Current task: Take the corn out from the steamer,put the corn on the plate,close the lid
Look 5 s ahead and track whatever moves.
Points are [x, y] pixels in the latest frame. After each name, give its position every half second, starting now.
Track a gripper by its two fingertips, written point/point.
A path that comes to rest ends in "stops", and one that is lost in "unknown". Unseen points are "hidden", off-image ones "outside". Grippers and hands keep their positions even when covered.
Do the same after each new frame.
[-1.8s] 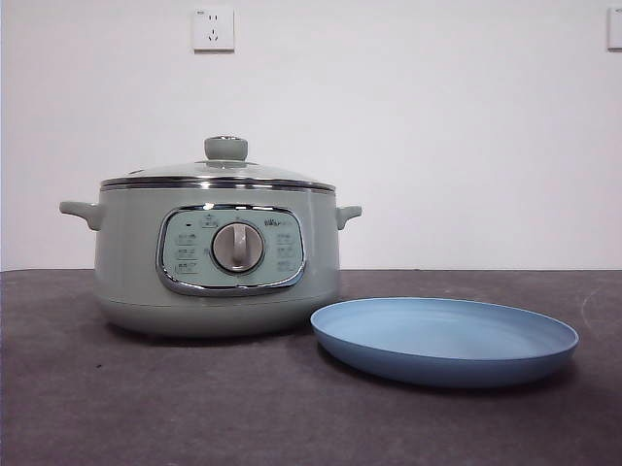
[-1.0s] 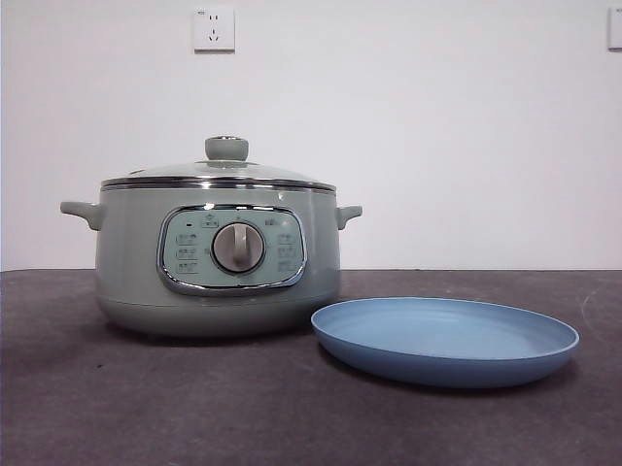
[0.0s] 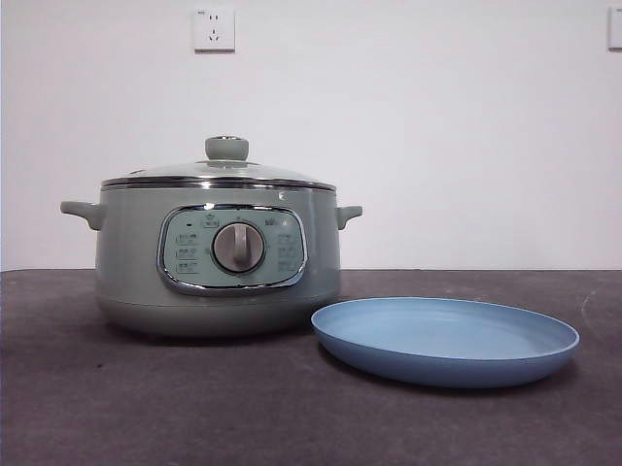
glass lid with knob: [220, 171] [220, 171] [220, 171] [220, 171] [220, 171] [220, 171] [220, 171] [216, 153] [176, 88] [118, 19] [73, 0]
left gripper: outside outside outside [158, 60]/[216, 21] [189, 119]/[248, 97] [200, 150]/[262, 138] [206, 157]/[255, 155] [203, 132]/[247, 130] [166, 51]/[209, 49] outside outside
right gripper: outside [520, 0]/[580, 5] [520, 0]/[580, 5] [520, 0]/[580, 5] [520, 0]/[580, 5] [520, 0]/[580, 5] [520, 0]/[580, 5] [520, 0]/[580, 5] [520, 0]/[580, 5] [520, 0]/[580, 5] [500, 0]/[562, 10]

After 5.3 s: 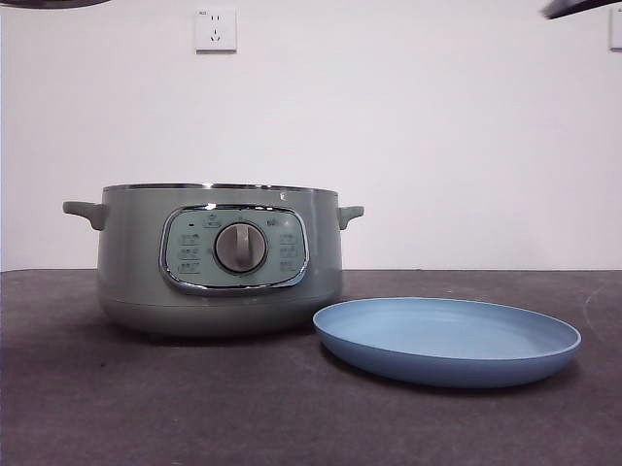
yellow corn: hidden hidden hidden hidden hidden hidden hidden [301, 35] [453, 0] [498, 216] [448, 318]
right gripper: [481, 0]/[544, 15] [356, 6]/[429, 52] [244, 49]/[324, 94] [192, 137]/[273, 160] [183, 209]/[264, 224] [178, 256]/[257, 264] [192, 250]/[239, 253] [267, 44]/[322, 31] [415, 4]/[471, 0] [448, 216]/[506, 202] [404, 313]/[457, 307]

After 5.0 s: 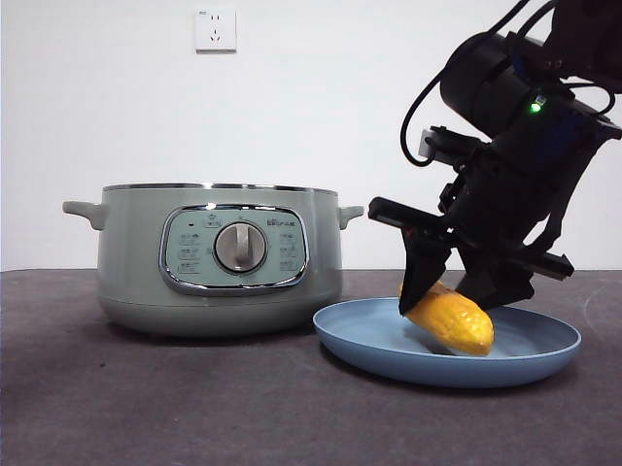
glass lid with knob: hidden hidden hidden [113, 0] [178, 63] [219, 116] [216, 151] [213, 164] [214, 168] stops
left gripper: outside outside outside outside [168, 26]/[215, 26] [207, 90]/[247, 87] [207, 129]/[247, 128] [205, 144]/[245, 145] [207, 150]/[247, 151] stops
right gripper: [403, 313]/[457, 307] [409, 325]/[463, 321] [393, 235]/[481, 258] [451, 79]/[554, 123] outside outside outside outside outside outside outside

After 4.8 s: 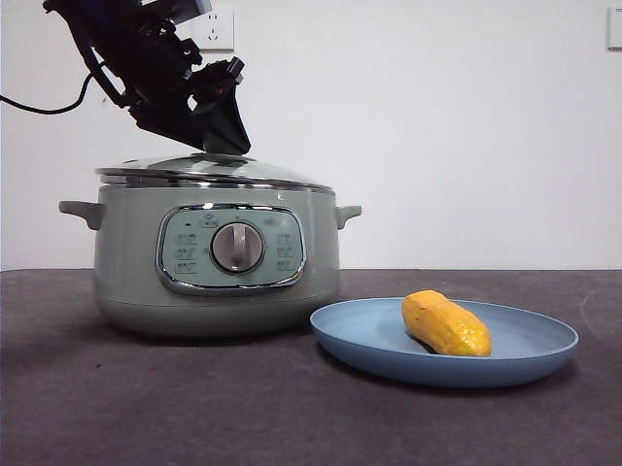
left gripper: [208, 150]/[248, 151] [209, 151]/[249, 151] [204, 156]/[246, 155] [199, 158]/[251, 156] [149, 56]/[204, 38] outside outside outside outside outside outside

